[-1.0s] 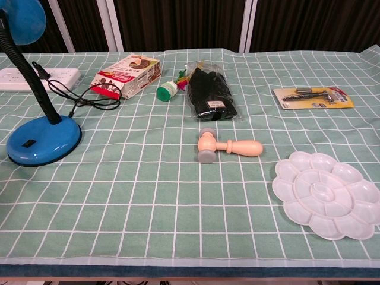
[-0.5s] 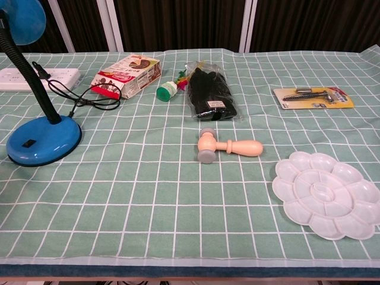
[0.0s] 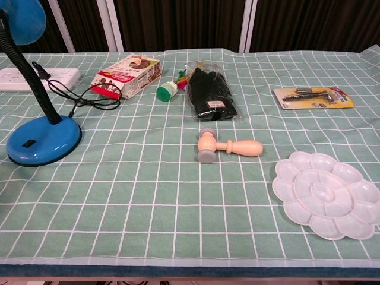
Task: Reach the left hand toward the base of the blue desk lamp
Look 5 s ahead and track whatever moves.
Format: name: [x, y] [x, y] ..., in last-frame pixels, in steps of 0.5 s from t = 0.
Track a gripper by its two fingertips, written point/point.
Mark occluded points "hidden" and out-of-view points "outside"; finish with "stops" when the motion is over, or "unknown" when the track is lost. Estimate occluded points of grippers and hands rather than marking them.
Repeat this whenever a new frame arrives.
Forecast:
left gripper: outside outside outside [18, 138]/[17, 140] [30, 141]/[28, 143] [30, 142]/[29, 144] [28, 143]/[27, 145] [25, 145]/[24, 146] [23, 146]/[21, 148] outside outside

